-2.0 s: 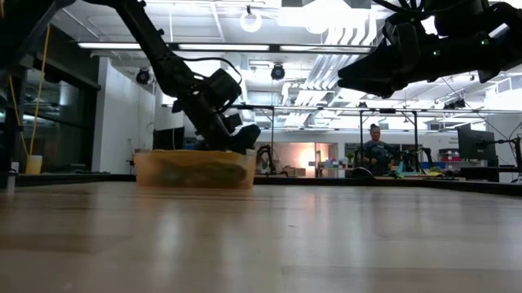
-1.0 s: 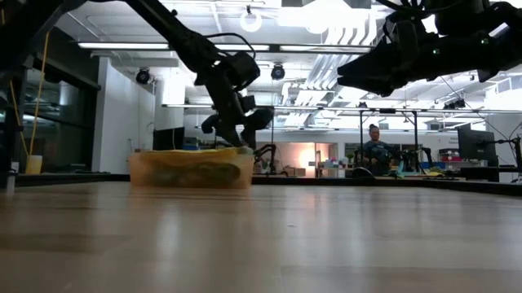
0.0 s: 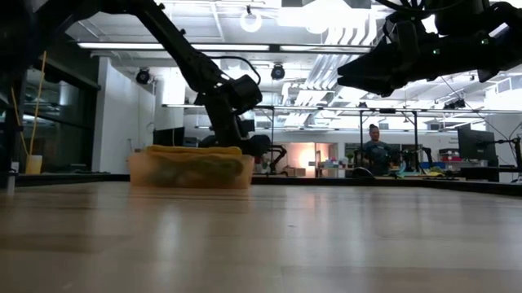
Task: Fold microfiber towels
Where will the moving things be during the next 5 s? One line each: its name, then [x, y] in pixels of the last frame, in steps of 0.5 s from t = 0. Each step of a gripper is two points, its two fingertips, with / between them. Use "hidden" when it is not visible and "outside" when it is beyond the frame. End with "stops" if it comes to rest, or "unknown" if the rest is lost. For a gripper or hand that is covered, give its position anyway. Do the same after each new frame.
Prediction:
robot's left gripper: [237, 175]/[248, 176] [235, 120]/[246, 120] [237, 69]/[243, 61] [216, 29]/[214, 15] [216, 32]/[213, 19] [216, 37]/[214, 25] [216, 38]/[214, 28] [216, 38]/[214, 27] [216, 38]/[214, 28] stops
robot's right gripper: [338, 72]/[338, 81] [338, 72]/[338, 81] [338, 72]/[338, 81] [328, 28]/[327, 44] outside/[517, 92] outside outside outside outside outside [332, 141]/[331, 141]

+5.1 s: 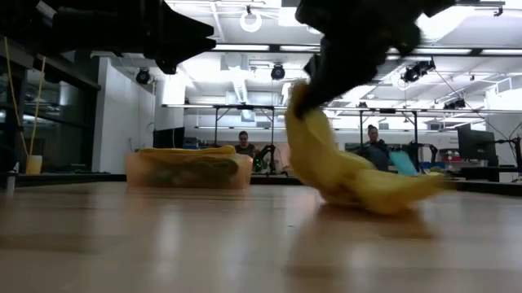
yellow microfiber towel: [347, 167] [289, 151] [294, 147] [294, 145] [295, 139] [294, 138] [294, 136] [294, 136] [292, 135] [293, 136] [295, 138]
robot's left gripper: [216, 43]/[214, 31] [219, 57]/[217, 43] [267, 112]/[267, 111] [254, 112]/[255, 124] [258, 110]/[264, 123] [264, 85]/[273, 100] [256, 77]/[261, 96] [254, 74]/[257, 94] [250, 62]/[254, 82] [254, 53]/[261, 72] [253, 66]/[262, 82]
robot's right gripper: [304, 117]/[304, 117] [307, 78]/[307, 78] [304, 75]/[304, 75] [303, 71]/[303, 71] [301, 62]/[301, 62] stops

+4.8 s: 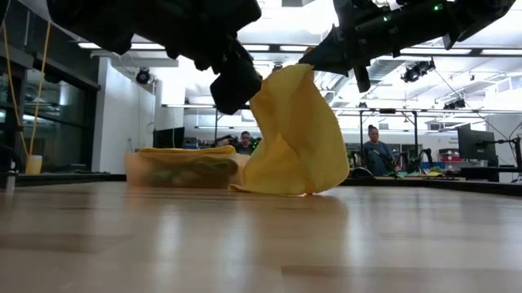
yellow microfiber towel: [295, 138] [296, 138] [296, 138] [296, 138] [296, 140] [301, 150] [315, 163] [316, 165] [319, 171] [313, 175] [306, 166]
robot's left gripper: [253, 59]/[262, 75] [255, 76]/[264, 91] [257, 88]/[265, 102] [254, 86]/[257, 94] [253, 87]/[255, 91] [269, 93]/[269, 93] [288, 138]/[288, 138] [275, 145]/[275, 145] [270, 147]/[270, 147] [270, 147]/[270, 147] [257, 116]/[257, 116]
robot's right gripper: [301, 64]/[301, 64] [301, 64]/[301, 64] [301, 64]/[301, 64] [302, 64]/[302, 64] [302, 64]/[302, 65] [310, 93]/[310, 93] [374, 155]/[374, 158] [372, 117]/[360, 125] [363, 135]/[346, 143] [322, 198]/[313, 188] [373, 208]/[360, 196]

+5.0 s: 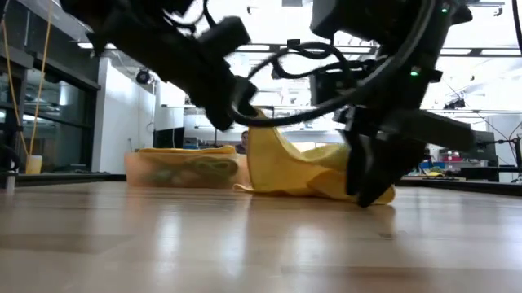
yellow microfiber towel: [306, 166] [285, 153] [272, 149] [272, 148] [272, 147] [271, 143] [282, 131] [302, 109] [343, 72] [329, 100] [359, 163]
robot's left gripper: [257, 116]/[257, 116] [233, 68]/[233, 68] [229, 59]/[229, 59] [232, 55]/[232, 55] [233, 55]/[233, 55] [233, 52]/[233, 52] [237, 31]/[237, 31] [240, 11]/[240, 11] outside outside [218, 63]/[218, 63]
robot's right gripper: [373, 208]/[360, 196] [468, 179]/[443, 167] [426, 198]/[417, 188] [377, 177]/[379, 179] [371, 195]/[373, 197] [373, 198]/[374, 199] [399, 140]/[399, 140] [436, 104]/[436, 104] outside outside outside

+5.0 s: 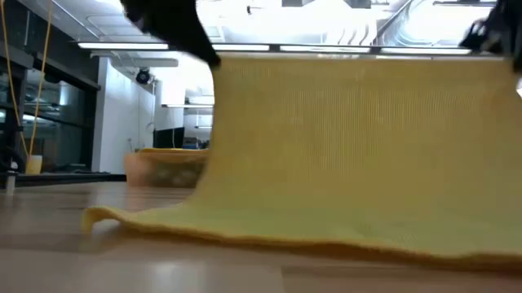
yellow microfiber towel: [359, 163] [347, 198] [344, 202] [334, 205] [330, 207] [330, 207] [330, 204] [331, 198] [337, 188] [345, 178] [347, 188]
robot's left gripper: [218, 63]/[218, 63] [228, 140]/[228, 140] [244, 154]/[244, 154] [244, 151]/[244, 151] [246, 153]/[246, 153] [246, 154]/[246, 154] [245, 150]/[245, 150] [247, 140]/[247, 140] [240, 122]/[240, 122] [204, 108]/[204, 108] [195, 116]/[195, 116]
robot's right gripper: outside [461, 154]/[461, 154] [458, 166]/[457, 165] [443, 165]/[439, 160] [425, 182]/[431, 184] [424, 193]/[433, 198] [429, 192]/[429, 193] [403, 142]/[403, 142] [445, 137]/[445, 137] [494, 97]/[494, 97] outside

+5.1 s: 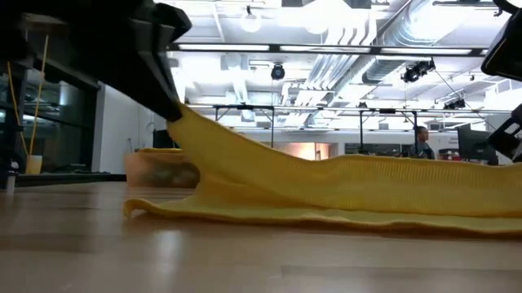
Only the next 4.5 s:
yellow microfiber towel: [347, 190] [347, 195] [353, 183] [351, 189] [345, 199] [339, 208] [333, 216] [330, 219] stops
robot's left gripper: [185, 118]/[185, 118] [154, 154]/[154, 154] [145, 146]/[145, 146] [133, 152]/[133, 152] [131, 154]/[126, 156] [141, 108]/[112, 115] [194, 154]/[176, 167] [203, 187]/[187, 185] [200, 188]/[194, 188] [197, 188]/[197, 188]
robot's right gripper: outside outside outside outside outside outside/[510, 136] [490, 134]/[471, 142] [478, 137]/[462, 144] [507, 170]/[487, 174] [508, 178]/[488, 186]

